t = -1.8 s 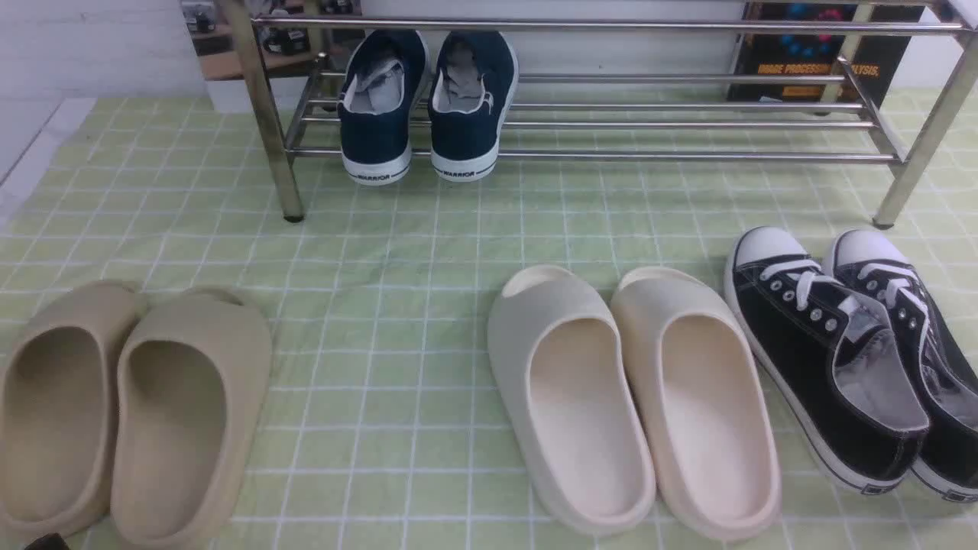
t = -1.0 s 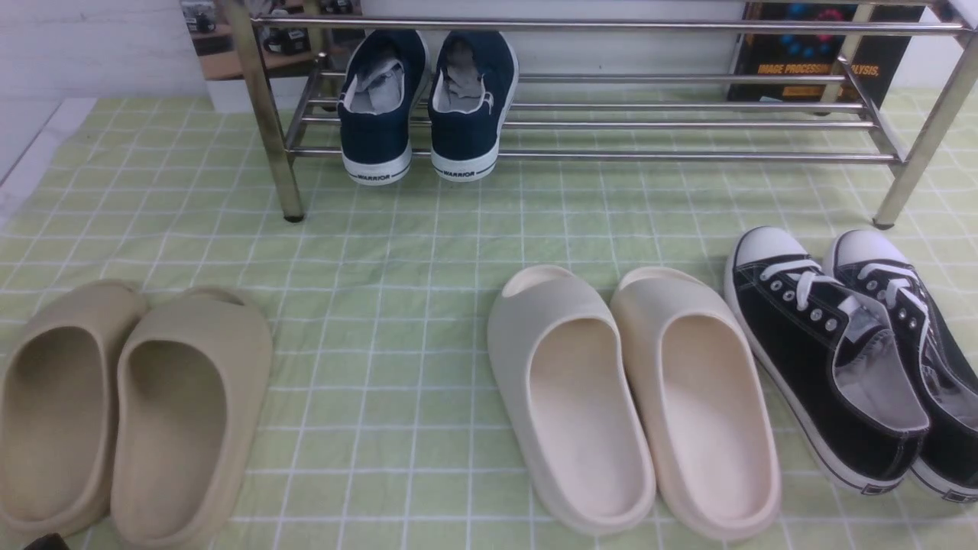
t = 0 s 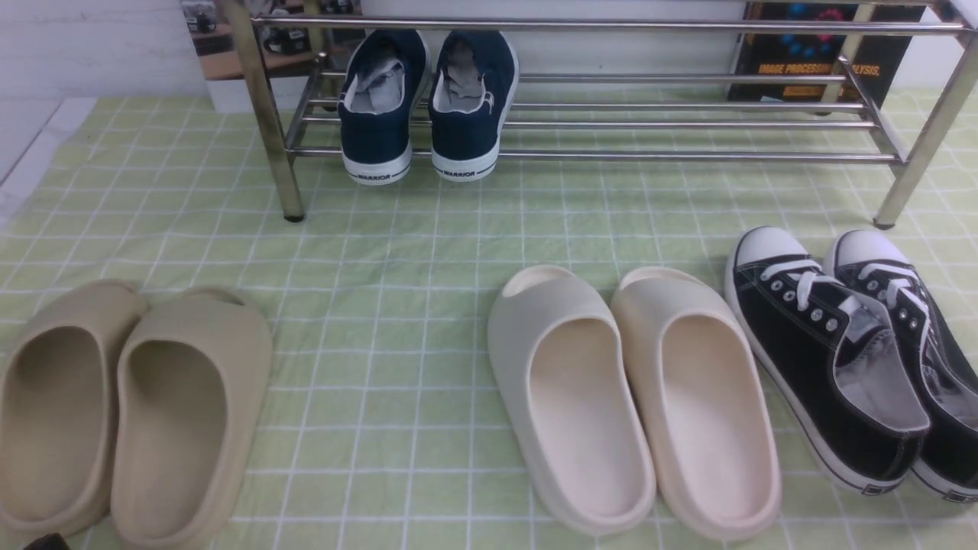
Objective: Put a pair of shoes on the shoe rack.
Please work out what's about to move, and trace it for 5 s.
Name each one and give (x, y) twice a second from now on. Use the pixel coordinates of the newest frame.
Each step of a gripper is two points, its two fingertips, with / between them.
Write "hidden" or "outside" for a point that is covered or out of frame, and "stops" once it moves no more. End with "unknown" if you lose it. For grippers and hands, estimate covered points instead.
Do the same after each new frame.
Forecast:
black canvas sneaker: (825, 361) (825, 361) (825, 361) (825, 361) (847, 324) (809, 258) (754, 188) (699, 118) (683, 108) stops
robot's right gripper: outside outside (905, 386)/(929, 374) (811, 433)/(846, 415) (860, 381)/(862, 380) (831, 217)/(833, 216) (742, 147)/(744, 146) (695, 125)/(697, 124) (671, 110)/(699, 94) (763, 58)/(786, 46) (803, 177)/(803, 177)

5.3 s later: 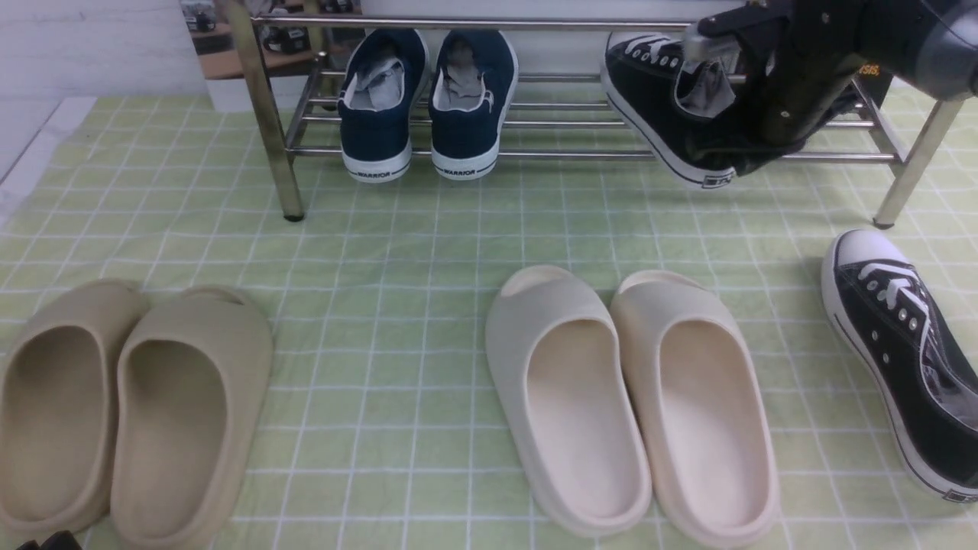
black canvas sneaker: (915, 362) (915, 362) (915, 362) (915, 362) (923, 308) (937, 217) (911, 189) (876, 176) (872, 163) (851, 167) (830, 170)
robot's right gripper: (735, 167)/(736, 167) (779, 154)/(780, 153) (947, 216)/(949, 216) (965, 417)/outside (903, 437)/(932, 429) (966, 297)/(969, 296) (887, 216)/(889, 215) (832, 240)/(835, 239) (884, 158)/(887, 157) (892, 224)/(895, 223) (863, 187)/(866, 185)

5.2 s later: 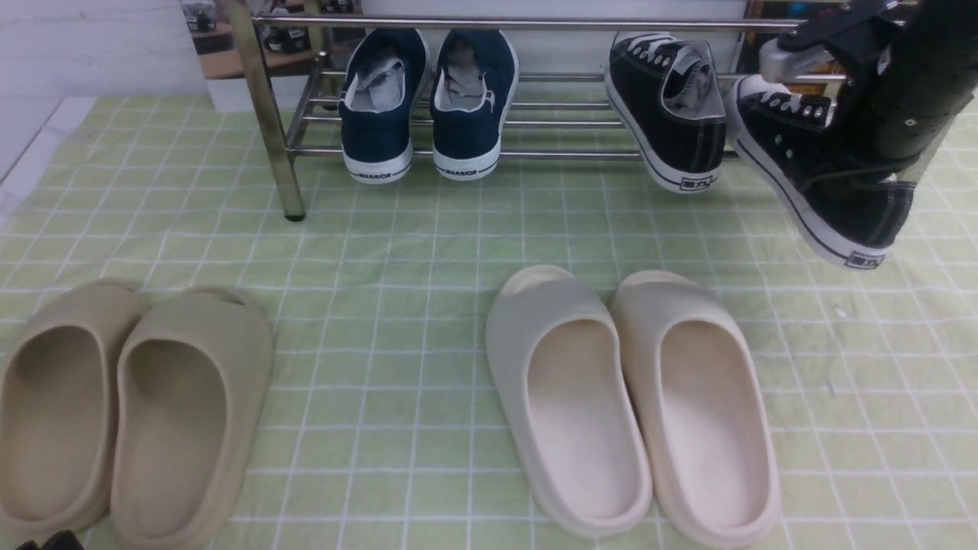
black canvas sneaker: (822, 171) (784, 136) (755, 108) (764, 107) (761, 108) (759, 107) stops
robot's right gripper: (829, 190)/(831, 189) (766, 122)/(768, 121) (738, 126)/(740, 125) (762, 120)/(781, 110) (843, 118)/(871, 107) (799, 160)/(800, 160) (840, 99)/(840, 99) outside outside outside outside

